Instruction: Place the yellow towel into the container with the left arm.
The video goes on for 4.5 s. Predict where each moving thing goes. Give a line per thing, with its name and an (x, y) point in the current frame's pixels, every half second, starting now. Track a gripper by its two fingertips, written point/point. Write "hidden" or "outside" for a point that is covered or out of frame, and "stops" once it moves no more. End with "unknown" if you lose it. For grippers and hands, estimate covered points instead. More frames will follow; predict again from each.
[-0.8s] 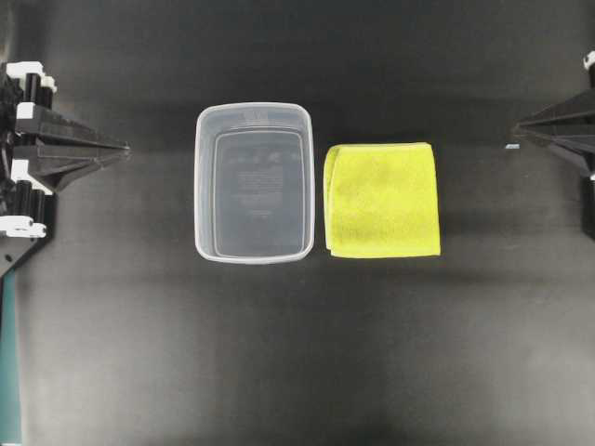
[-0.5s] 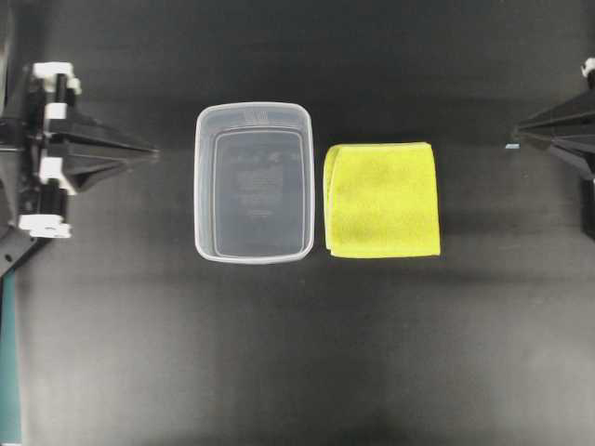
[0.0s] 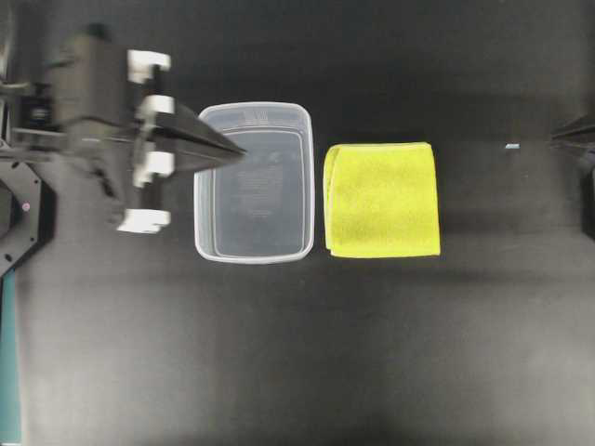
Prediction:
yellow towel: (382, 201) (382, 201) (382, 201) (382, 201) (382, 203) (392, 191) (319, 176) (265, 165) (262, 174) (263, 181)
left gripper: (246, 151)/(245, 155) (337, 169)/(335, 175) (401, 163)/(394, 204) (385, 163)/(379, 222) (380, 189)/(378, 199) (393, 178)/(392, 187) (313, 160)/(312, 168) (257, 147)/(255, 155) (262, 128)/(252, 165) (268, 113)/(252, 173)
right gripper: (549, 135)/(549, 143) (559, 108)/(567, 164) (563, 105)/(571, 164) outside outside outside outside outside outside outside

